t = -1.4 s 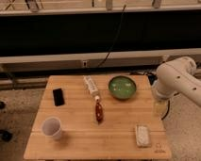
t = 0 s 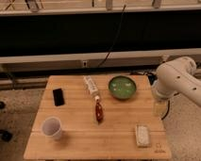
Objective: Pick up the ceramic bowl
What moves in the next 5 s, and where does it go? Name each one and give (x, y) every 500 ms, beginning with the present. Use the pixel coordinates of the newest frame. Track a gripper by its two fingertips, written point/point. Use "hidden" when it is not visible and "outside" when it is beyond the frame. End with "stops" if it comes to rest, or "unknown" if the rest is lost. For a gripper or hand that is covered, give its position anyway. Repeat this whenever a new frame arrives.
robot's right gripper: (155, 116)/(149, 93) (153, 112)/(147, 90) (147, 105)/(141, 84) (144, 100)/(138, 81) (142, 100)/(135, 82) (139, 101)/(132, 83) (137, 102)/(130, 85) (136, 103)/(129, 86) (136, 104)/(129, 88) stops

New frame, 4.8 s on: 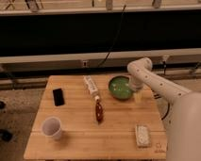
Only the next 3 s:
green ceramic bowl: (122, 88) (122, 88) (123, 87) (124, 86) (125, 86) (127, 85) (128, 85)
robot's right gripper: (136, 104)/(129, 89) (136, 104)/(129, 90) (135, 105)/(128, 90) (134, 103)/(129, 93) (132, 98)/(131, 96) (132, 94)/(132, 93) (133, 91)/(132, 90)

